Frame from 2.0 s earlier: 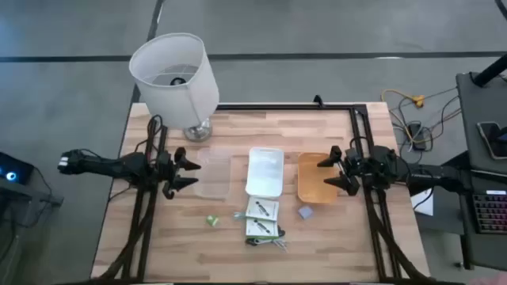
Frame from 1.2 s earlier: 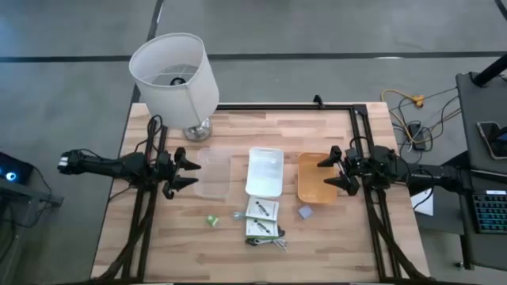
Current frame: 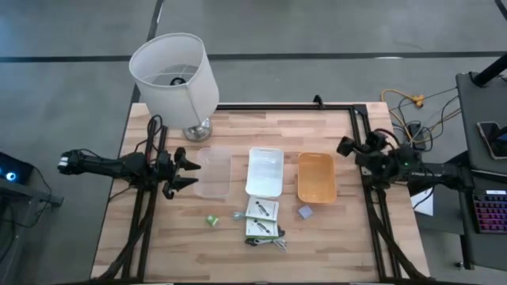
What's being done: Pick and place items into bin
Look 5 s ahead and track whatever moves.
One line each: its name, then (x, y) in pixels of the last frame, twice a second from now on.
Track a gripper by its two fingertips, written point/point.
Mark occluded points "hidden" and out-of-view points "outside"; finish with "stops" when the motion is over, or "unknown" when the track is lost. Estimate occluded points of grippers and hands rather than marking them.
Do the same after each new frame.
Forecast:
robot's right gripper: (349, 154)/(334, 146) (309, 170)/(306, 163) (301, 188)/(306, 172) (313, 218)/(303, 201) (307, 231)/(297, 216) (309, 224)/(299, 209) (308, 219)/(298, 205) (310, 219)/(301, 206) (305, 217)/(300, 209) (282, 212)/(280, 201) (259, 178)/(263, 169)

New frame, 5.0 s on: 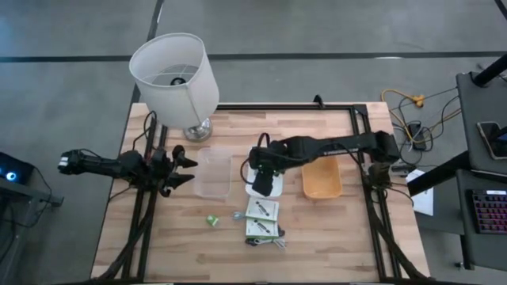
robot's left gripper: (199, 165)/(196, 175) (196, 158)/(192, 166) (193, 150)/(190, 157) (199, 165)/(195, 174) (202, 180)/(199, 190) (204, 205)/(198, 214) (216, 213)/(209, 225) (218, 214)/(212, 226) (216, 217)/(210, 227) (221, 217)/(218, 223) (253, 181)/(251, 188)
robot's right gripper: (259, 178)/(263, 169) (262, 174)/(266, 166) (261, 174)/(267, 159) (266, 176)/(268, 159) (276, 187)/(277, 169) (277, 191)/(282, 173) (280, 195)/(284, 177) (282, 197)/(286, 178) (283, 198)/(286, 180) (285, 195)/(292, 177) (296, 187)/(309, 172)

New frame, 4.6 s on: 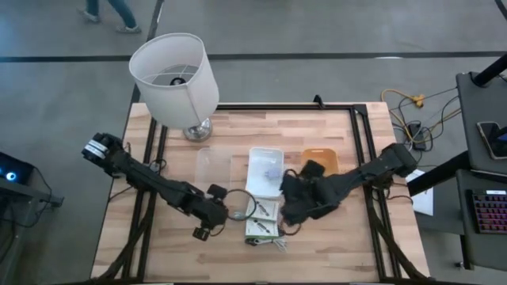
white and green box: (261, 229) (261, 229) (261, 229) (261, 229) (261, 229) (261, 229) (261, 229) (261, 229) (261, 226) (262, 216) (319, 181)
robot's left gripper: (226, 214)/(224, 221) (260, 175)/(258, 182) (265, 166)/(263, 177) (227, 181)/(225, 193) (232, 199)/(230, 211) (247, 214)/(242, 225) (250, 216)/(245, 226) (251, 216)/(247, 226) (251, 216)/(247, 226) (249, 211)/(246, 222) (245, 193)/(246, 205)
robot's right gripper: (289, 192)/(299, 175) (296, 187)/(308, 172) (296, 187)/(308, 172) (294, 190)/(303, 173) (286, 237)/(284, 218) (276, 248)/(276, 230) (273, 243)/(274, 230) (275, 239)/(275, 226) (273, 229)/(273, 222) (275, 226)/(275, 225) (321, 197)/(322, 197)

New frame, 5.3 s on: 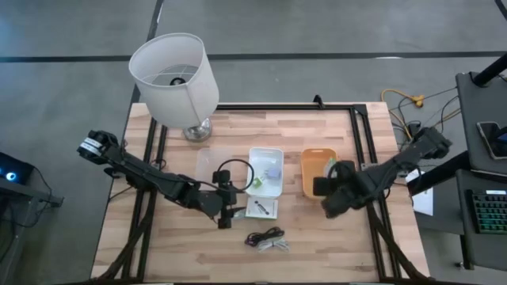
white and green box: (334, 170) (320, 165) (319, 167) (319, 168) hidden (318, 173) stops
white and green box: (262, 208) (262, 208) (262, 208) (262, 208) (262, 208) (262, 208) (262, 208) (262, 208) (262, 208) (262, 207) (258, 220)
robot's left gripper: (245, 192)/(246, 204) (244, 192)/(245, 204) (244, 192)/(245, 204) (244, 192)/(245, 204) (244, 192)/(245, 204) (244, 192)/(245, 204) (243, 196)/(243, 208) (236, 206)/(235, 218) (231, 208)/(230, 220) (229, 213)/(227, 225) (230, 213)/(228, 225)
robot's right gripper: (332, 185)/(333, 185) (317, 179)/(319, 180) (317, 182)/(325, 182) (318, 175)/(328, 174) (311, 173)/(312, 173) (334, 171)/(334, 171) (297, 190)/(299, 188) (284, 219)/(284, 207) (270, 224)/(270, 212) (267, 215)/(269, 207) (265, 223)/(265, 222)

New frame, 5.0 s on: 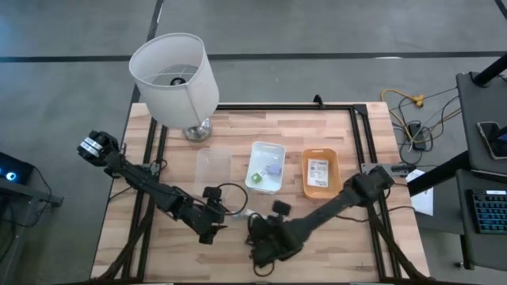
white and green box: (258, 220) (277, 205) (296, 189) (315, 174) (316, 175) (319, 178) stops
light blue cable: (246, 215) (246, 215) (246, 215) (246, 215) (246, 215) (246, 215) (246, 215) (246, 216) (246, 216) (247, 217) (233, 194)
robot's left gripper: (230, 213)/(228, 225) (232, 213)/(231, 225) (232, 213)/(231, 225) (233, 211)/(232, 223) (233, 211)/(232, 223) (233, 211)/(232, 223) (223, 210)/(222, 222) (237, 214)/(235, 226) (243, 209)/(241, 219) (241, 214)/(241, 216) (242, 204)/(242, 204)
robot's right gripper: (265, 223)/(265, 222) (298, 207)/(300, 207) (329, 173)/(331, 173) (326, 172)/(327, 171) (317, 174)/(325, 170) (301, 179)/(310, 175) (280, 199)/(284, 192) (286, 211)/(291, 201) (289, 213)/(294, 203) (288, 212)/(293, 201) (288, 203)/(294, 193)

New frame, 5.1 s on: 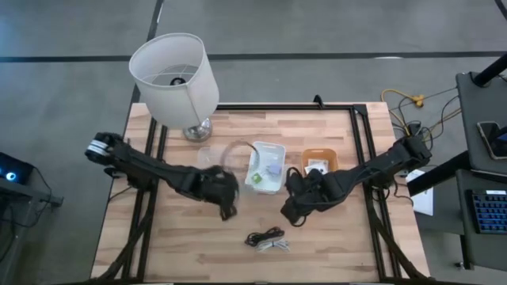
light blue cable: (231, 189) (212, 169) (215, 176) (215, 176) (215, 176) (215, 177) (215, 177) (215, 177) (215, 177) (215, 177) hidden
white cable: (273, 245) (273, 245) (273, 245) hidden hidden hidden hidden hidden hidden (224, 174) (220, 170)
robot's left gripper: (235, 194)/(235, 194) (210, 173)/(210, 173) (210, 171)/(217, 173) (220, 203)/(222, 213) (217, 210)/(217, 221) (215, 213)/(215, 224) (215, 213)/(215, 225) (215, 213)/(215, 224) (215, 210)/(216, 221) (202, 213)/(203, 222) (194, 208)/(195, 214)
robot's right gripper: (288, 199)/(296, 190) (288, 192)/(297, 184) (288, 193)/(295, 183) (288, 236)/(286, 223) (279, 256)/(277, 243) (274, 258)/(272, 245) (275, 253)/(274, 241) (275, 249)/(274, 241) (275, 251)/(275, 250) (229, 215)/(230, 215) (211, 176)/(212, 175)

